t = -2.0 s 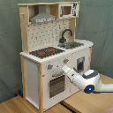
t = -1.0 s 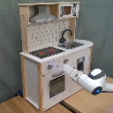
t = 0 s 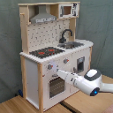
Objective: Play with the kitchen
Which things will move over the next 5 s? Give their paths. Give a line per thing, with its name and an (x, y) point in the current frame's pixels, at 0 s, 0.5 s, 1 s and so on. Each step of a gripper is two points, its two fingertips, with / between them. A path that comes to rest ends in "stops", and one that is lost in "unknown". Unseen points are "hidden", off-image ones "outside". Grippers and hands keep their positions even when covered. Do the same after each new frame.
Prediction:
gripper: (58, 70)/(64, 71) (54, 71)/(60, 72) (50, 71)/(56, 73) (47, 67)/(52, 70) (46, 66)/(51, 69) (49, 68)/(49, 68) (49, 68)/(49, 68) (49, 68)/(49, 68) (49, 68)/(49, 68) (47, 69)/(51, 66) (46, 70)/(53, 67)

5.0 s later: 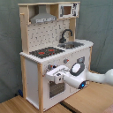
gripper: (46, 70)/(53, 67) (49, 74)/(55, 70) (53, 74)/(59, 71) (56, 73)/(62, 72) (60, 72)/(66, 72) (64, 71)/(69, 72) (67, 68)/(72, 71) (69, 64)/(74, 68) (72, 61)/(75, 66) (72, 58)/(75, 64) (70, 58)/(74, 63)

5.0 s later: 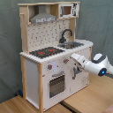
gripper: (70, 58)/(74, 63) (68, 58)/(72, 64) (64, 58)/(68, 63) (63, 59)/(68, 63) (65, 61)/(65, 61) stops

